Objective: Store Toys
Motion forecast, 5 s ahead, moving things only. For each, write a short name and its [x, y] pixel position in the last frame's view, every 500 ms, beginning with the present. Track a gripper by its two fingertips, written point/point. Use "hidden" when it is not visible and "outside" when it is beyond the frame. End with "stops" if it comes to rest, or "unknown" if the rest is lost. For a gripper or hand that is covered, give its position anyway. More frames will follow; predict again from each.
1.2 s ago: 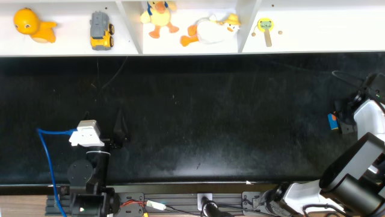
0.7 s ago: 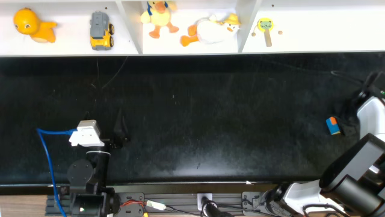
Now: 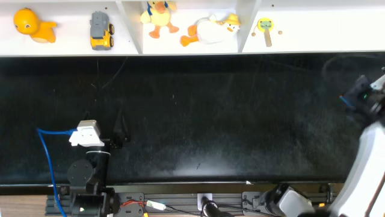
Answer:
multicolored puzzle cube: [353, 96] [363, 48] [348, 32] [347, 19] [337, 20] stops
robot's right gripper: [351, 87]/[366, 97] [353, 43]/[372, 45] [342, 24]/[360, 24] [338, 13]/[354, 12] [332, 14]/[347, 13] [325, 25]/[352, 30] [324, 49]/[358, 52] [274, 56]/[309, 43] [263, 77]/[299, 61] [263, 76]/[298, 61] [269, 88]/[308, 70]

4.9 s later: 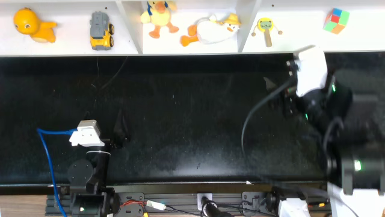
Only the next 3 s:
robot's right gripper: [267, 83]/[305, 66] [255, 106]/[291, 92] [259, 109]/[290, 107] [257, 109]/[287, 108] stops

